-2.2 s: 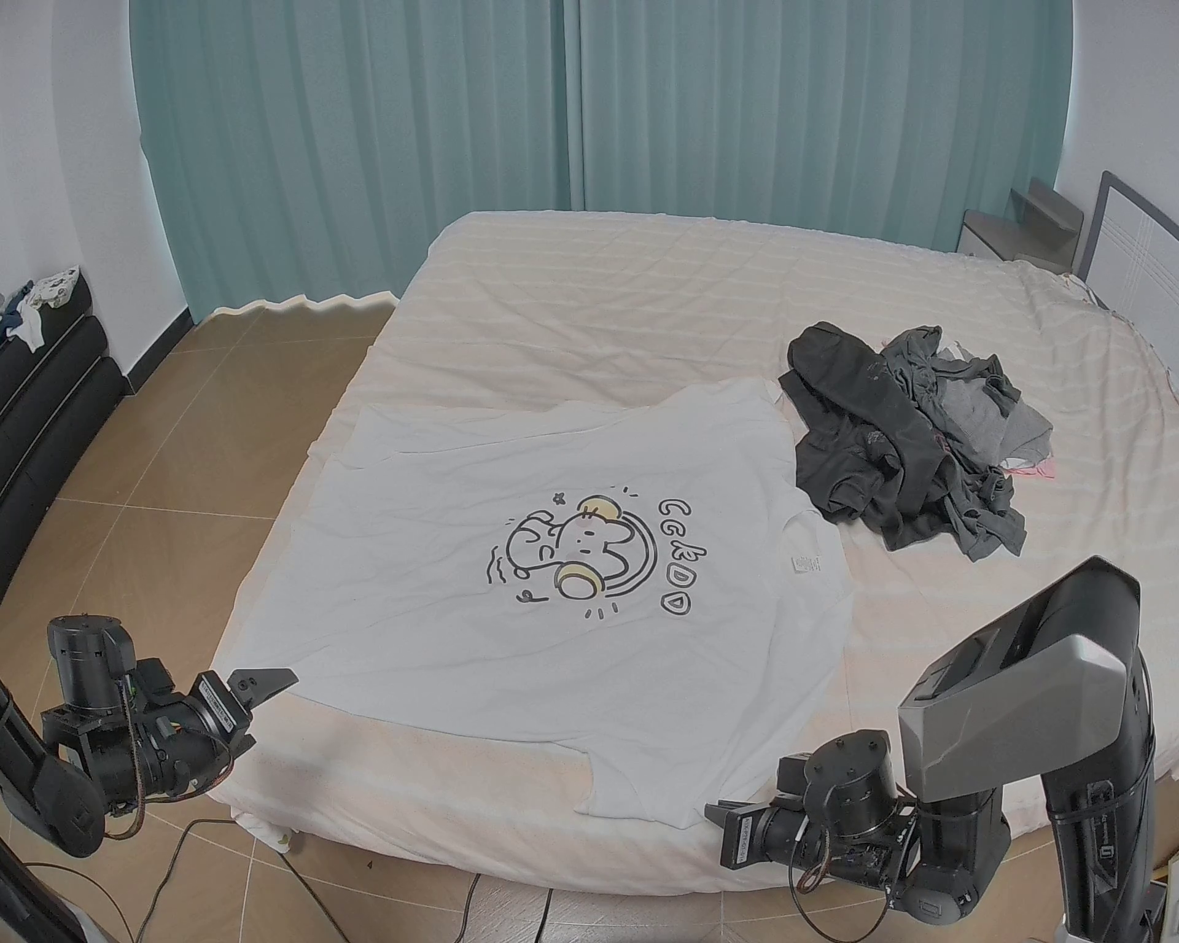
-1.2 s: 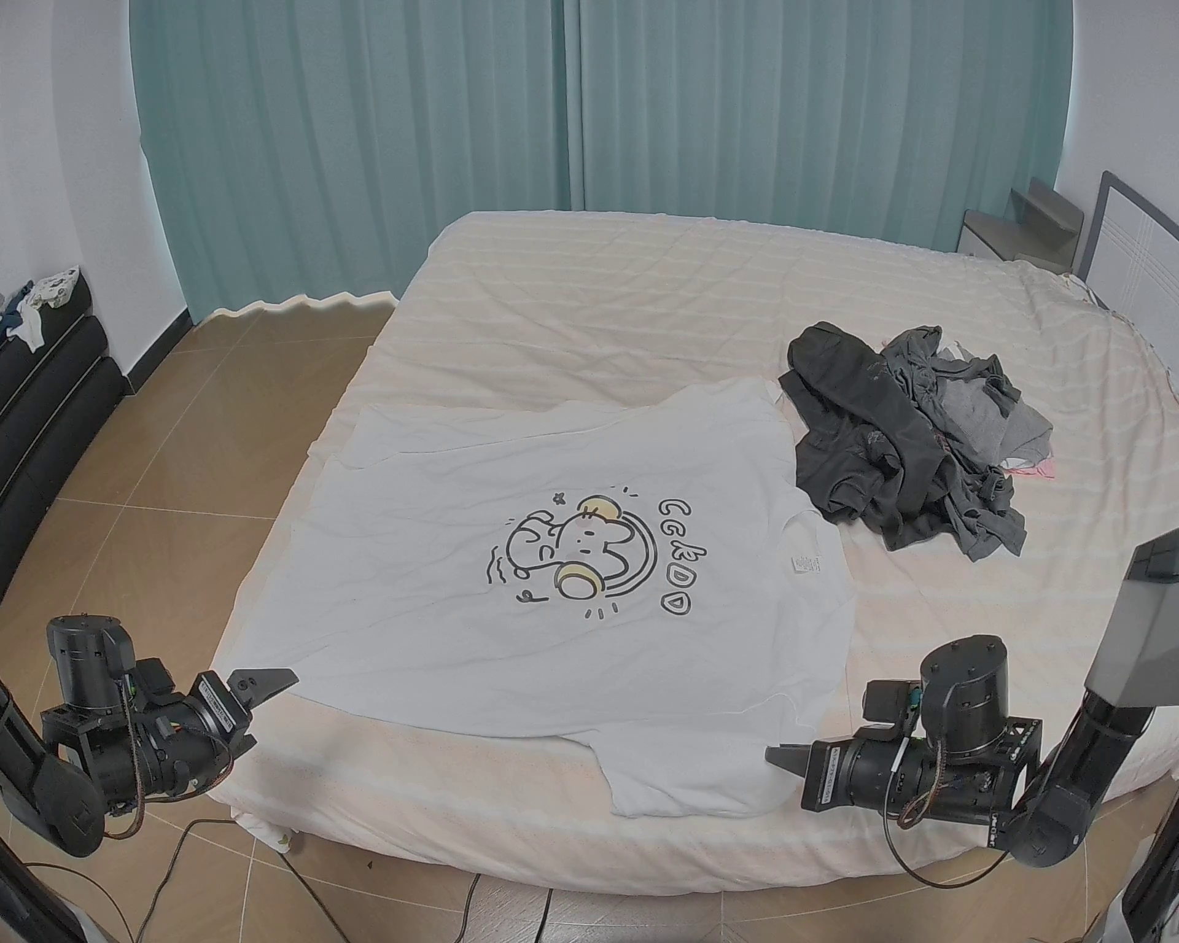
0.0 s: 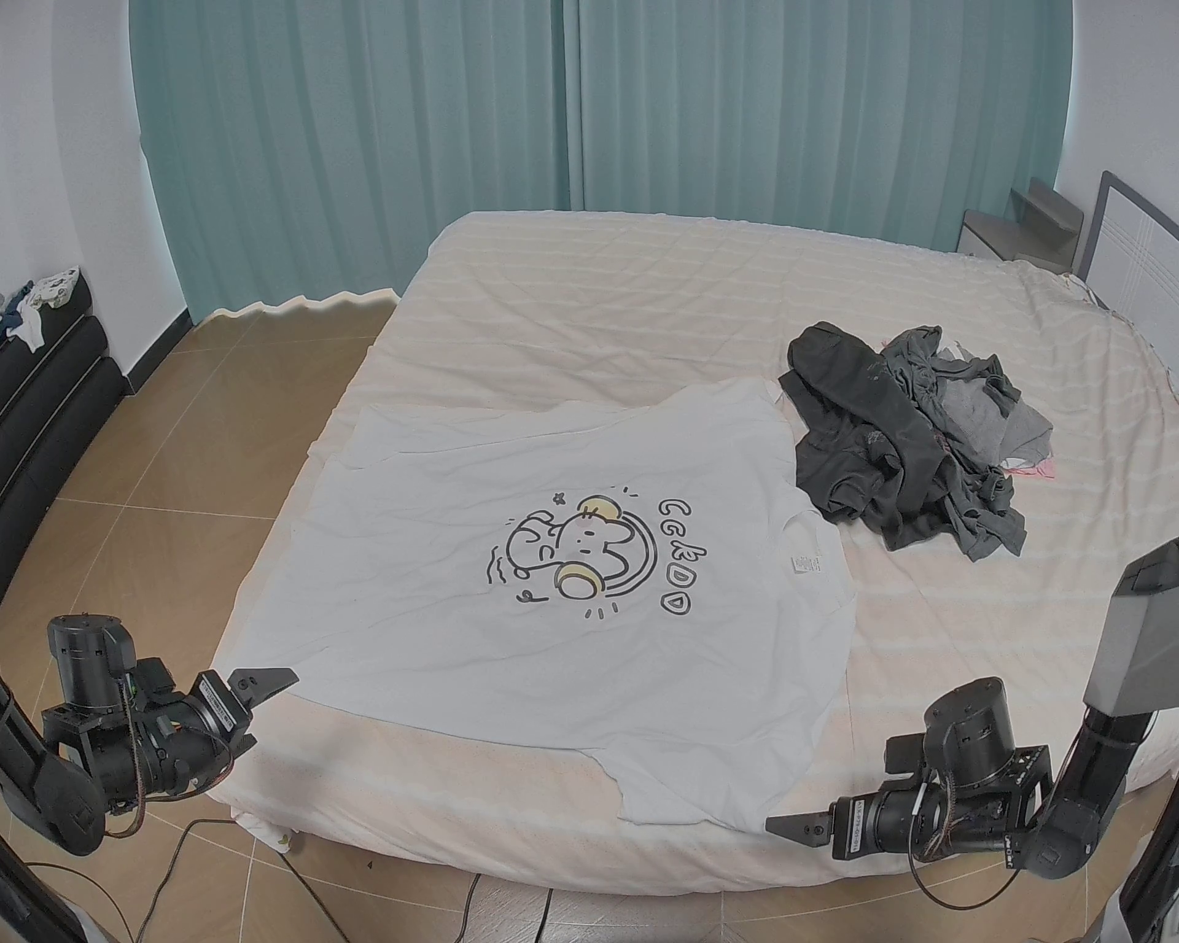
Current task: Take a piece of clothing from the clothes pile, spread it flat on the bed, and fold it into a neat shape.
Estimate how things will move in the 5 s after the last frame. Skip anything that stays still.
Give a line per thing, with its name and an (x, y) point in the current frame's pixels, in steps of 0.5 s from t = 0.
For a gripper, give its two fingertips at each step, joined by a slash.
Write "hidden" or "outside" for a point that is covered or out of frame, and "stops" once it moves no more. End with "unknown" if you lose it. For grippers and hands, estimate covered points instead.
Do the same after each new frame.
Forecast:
robot's left gripper: (250, 736)/(288, 677) (250, 736)/(288, 677) (251, 737)/(289, 678) (252, 740)/(290, 681) (252, 740)/(290, 681) (251, 740)/(290, 681) (236, 718)/(279, 659) (242, 724)/(290, 665) (236, 689)/(286, 634) (242, 688)/(295, 639) (270, 661)/(274, 658)
robot's right gripper: (769, 814)/(843, 802) (750, 846)/(822, 798) (740, 858)/(808, 804) (734, 844)/(801, 788) (767, 820)/(770, 817) (769, 841)/(773, 839) (769, 868)/(772, 866) stops

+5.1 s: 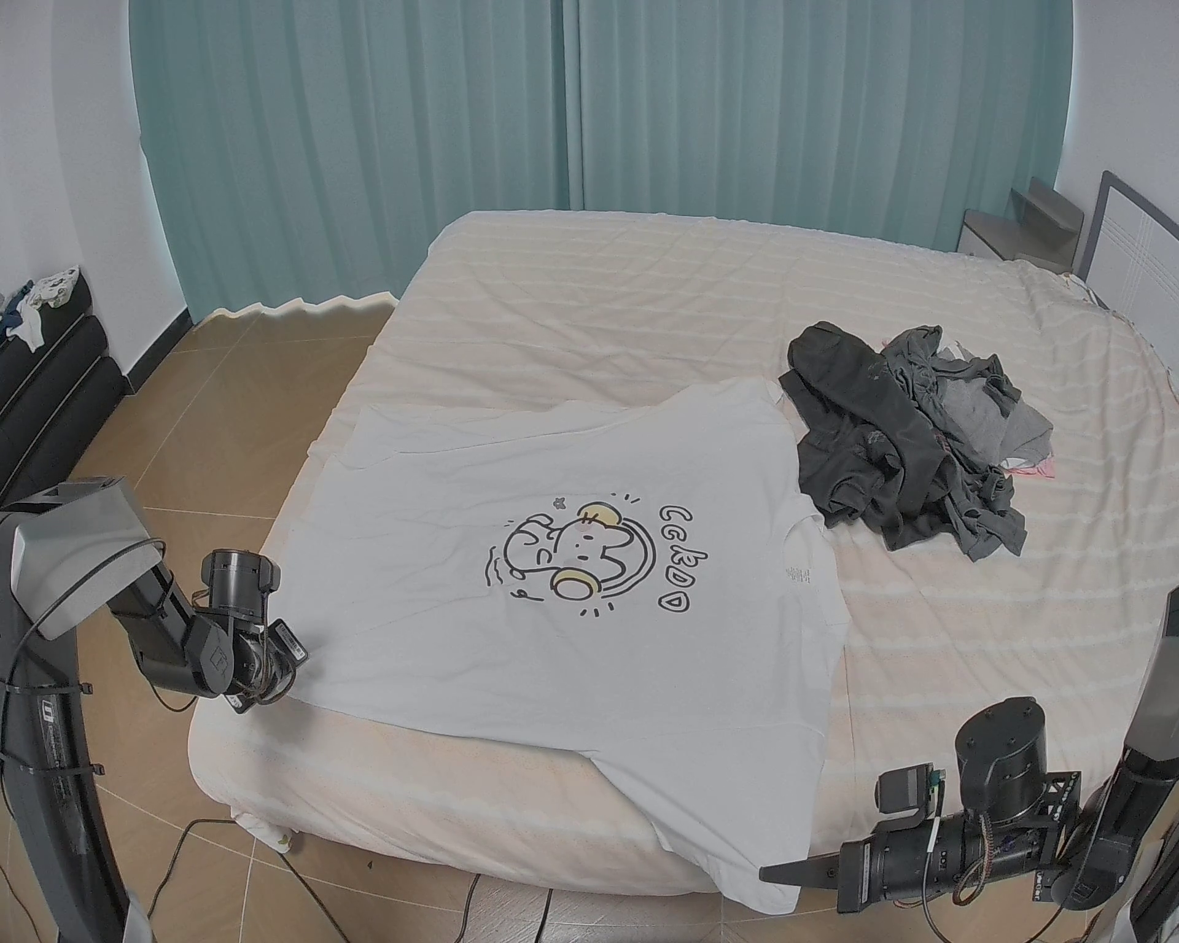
white printed T-shirt: (578, 593) (578, 609) (578, 626) (578, 645) (574, 663) (569, 653) (574, 626) (575, 606) (576, 597) (577, 589) (577, 586)
robot's left gripper: (271, 668)/(274, 665) (260, 686)/(263, 684) (249, 715)/(252, 713) (240, 754)/(243, 752) (230, 787)/(233, 785) (225, 723)/(229, 721) (243, 646)/(247, 644) (263, 621)/(267, 618) (268, 600)/(270, 597) (273, 580)/(276, 577) (287, 564)/(289, 561)
robot's right gripper: (761, 866)/(764, 865) (782, 873)/(785, 873) (799, 886)/(802, 885) (821, 914)/(823, 913) (833, 937)/(835, 935) (821, 858)/(824, 857) (812, 747)/(815, 747) (804, 654)/(807, 656) (797, 592)/(799, 593) (791, 544)/(794, 545) (787, 524)/(790, 526)

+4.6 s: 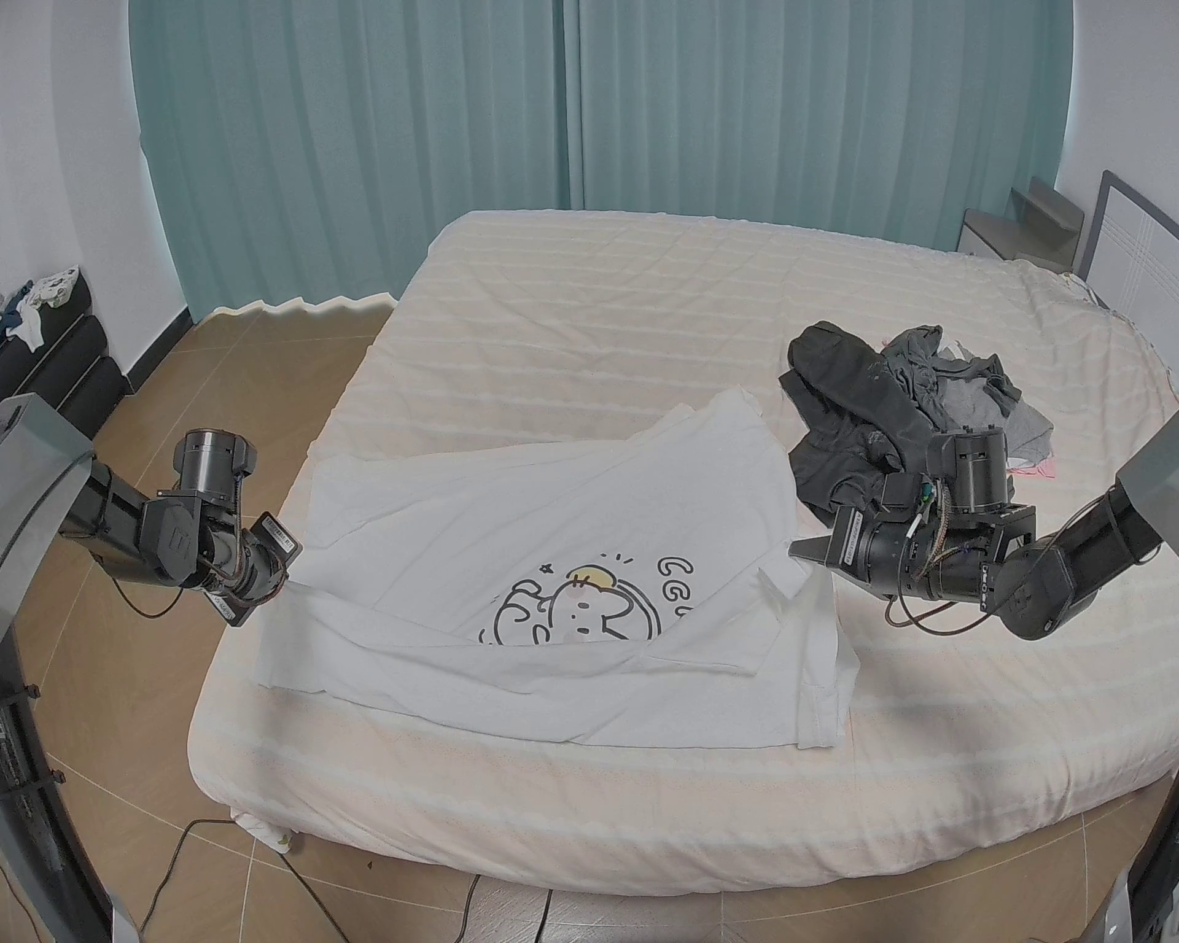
white printed T-shirt: (577, 587) (577, 585) (577, 583) (577, 582) (577, 582) (576, 595) (575, 628) (575, 647) stops
robot's left gripper: (276, 578)/(279, 575) (288, 566)/(291, 563) (293, 562)/(295, 559) (267, 564)/(311, 502) (247, 565)/(290, 497) (239, 599)/(274, 520) (243, 627)/(276, 549) (249, 650)/(283, 573) (251, 656)/(285, 579) stops
robot's right gripper: (790, 539)/(793, 541) (786, 524)/(788, 526) (787, 515)/(790, 516) (771, 504)/(828, 538) (793, 547)/(851, 588) (769, 621)/(834, 652) (778, 648)/(845, 673) (775, 690)/(846, 704) (818, 711)/(821, 711) (856, 705)/(860, 705) (869, 688)/(872, 688)

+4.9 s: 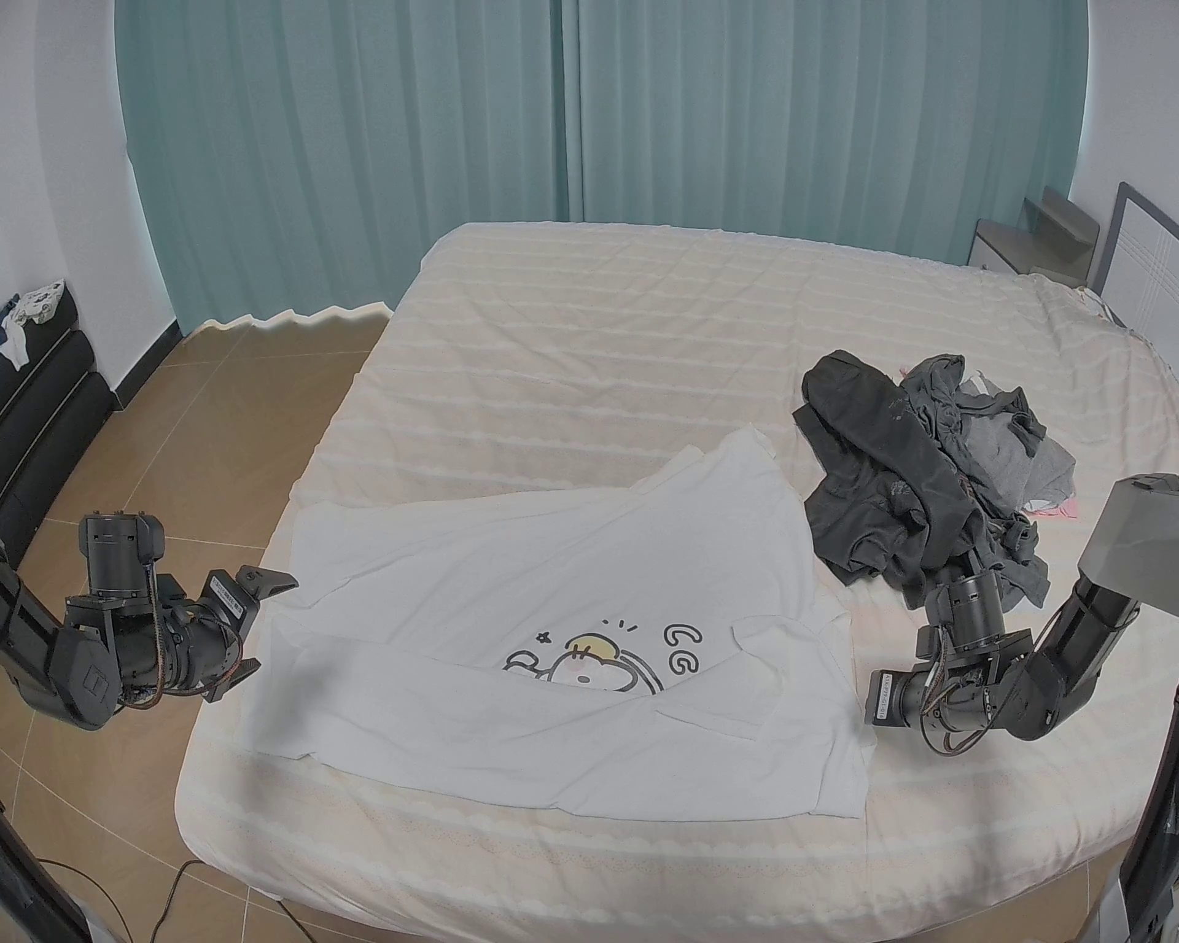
robot's right gripper: (867, 695)/(871, 695) (829, 665)/(832, 666) (723, 662)/(795, 685) (722, 670)/(796, 694) (719, 657)/(796, 673) (739, 671)/(762, 675) (761, 665)/(765, 666) (766, 650)/(769, 652) (787, 680)/(791, 681) (770, 769)/(774, 770) (731, 769)/(811, 792)

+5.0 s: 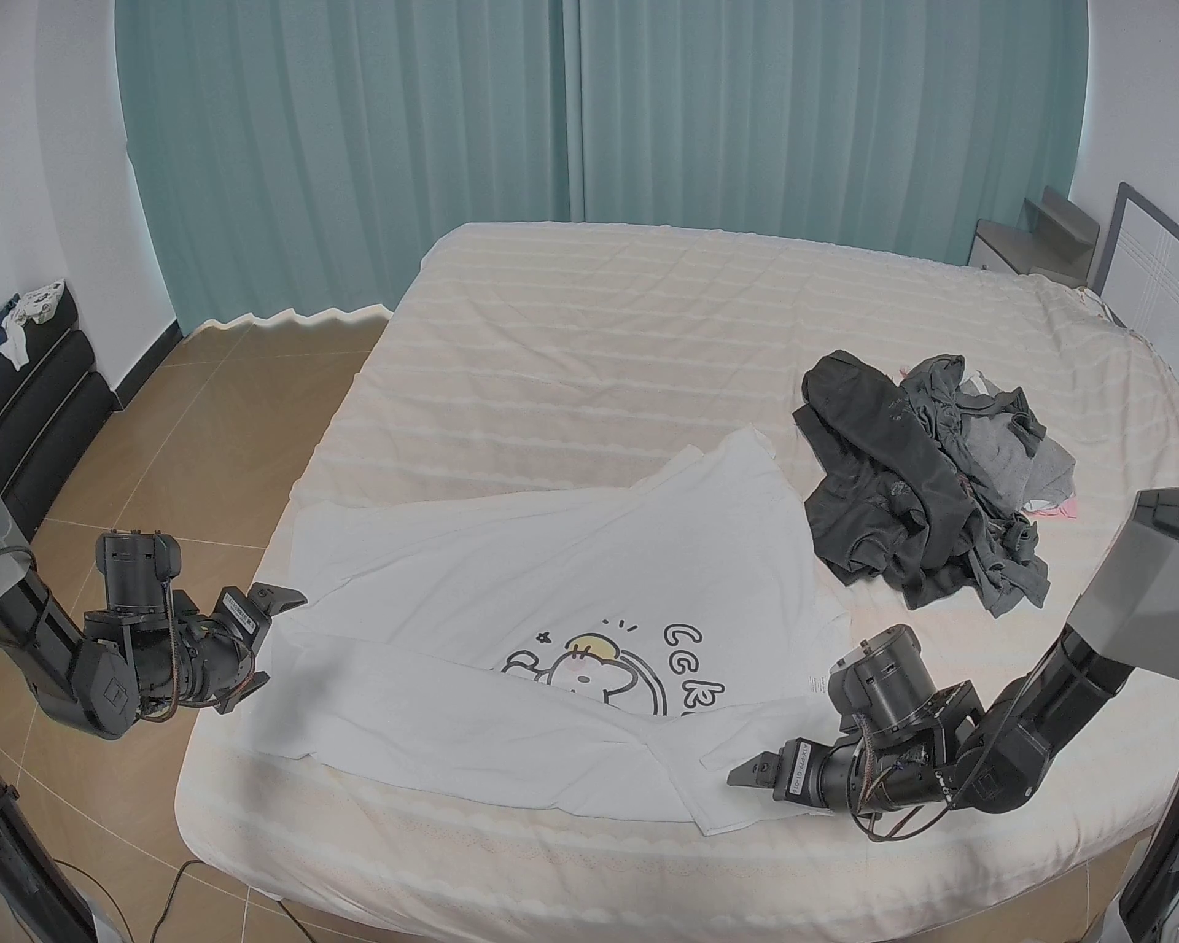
robot's right gripper: (731, 769)/(811, 792) (691, 711)/(781, 717) (711, 729)/(776, 657) (722, 764)/(769, 685) (711, 769)/(756, 689) (733, 731)/(736, 727) (755, 711)/(758, 707) (793, 722)/(797, 718) (785, 809)/(848, 744) (767, 749)/(840, 685) (754, 742)/(830, 680)

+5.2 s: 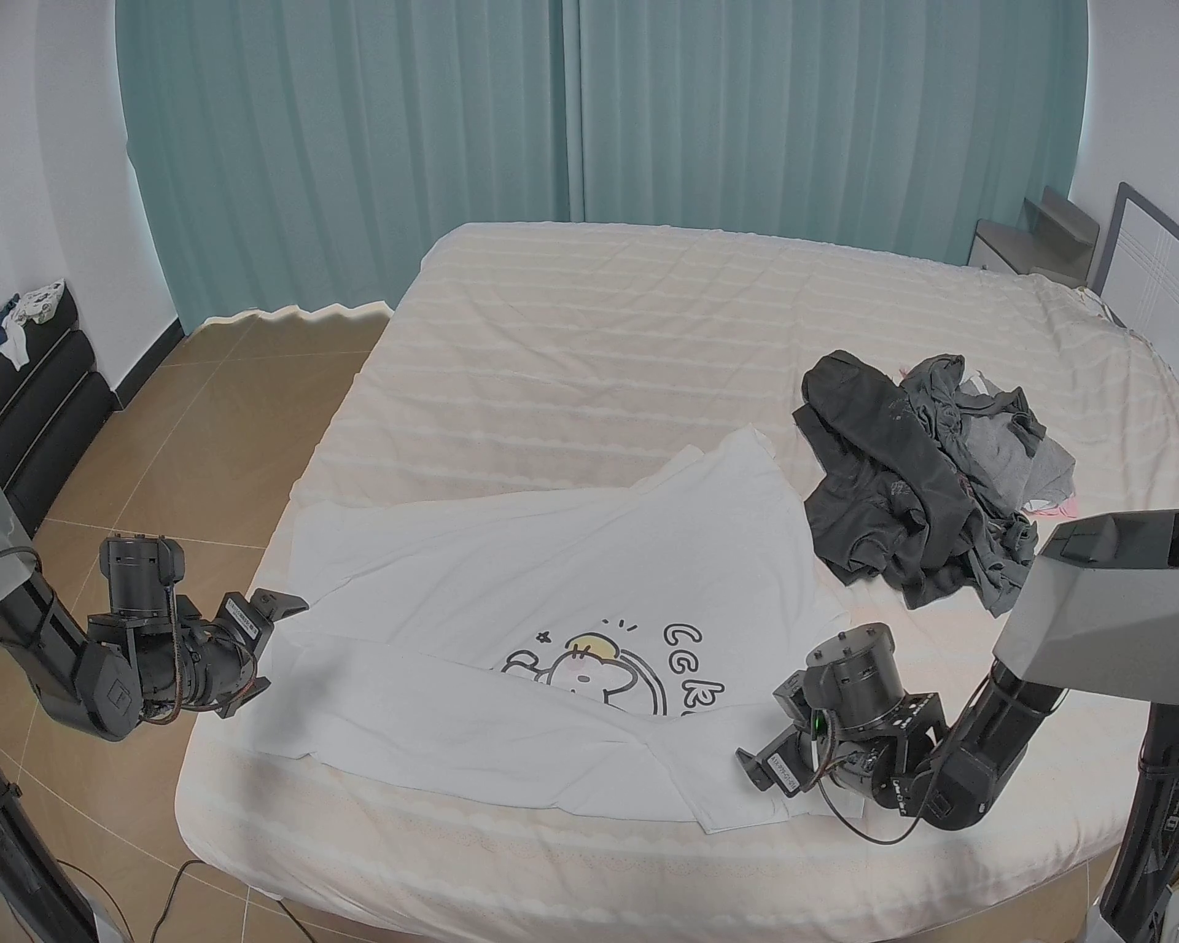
robot's left gripper: (263, 677)/(298, 605) (264, 678)/(298, 606) (264, 678)/(298, 606) (264, 678)/(298, 606) (264, 678)/(298, 606) (264, 679)/(299, 607) (275, 689)/(312, 618) (237, 673)/(287, 618) (221, 669)/(291, 661) (240, 671)/(307, 671) (248, 667)/(316, 668)
robot's right gripper: (741, 741)/(815, 678) (769, 755)/(842, 694) (823, 768)/(896, 707) (869, 781)/(945, 724) (840, 745)/(920, 695) (797, 793)/(875, 739) (774, 763)/(860, 725) (768, 753)/(839, 747) (772, 760)/(841, 756) (768, 764)/(840, 758) (764, 768)/(837, 761)

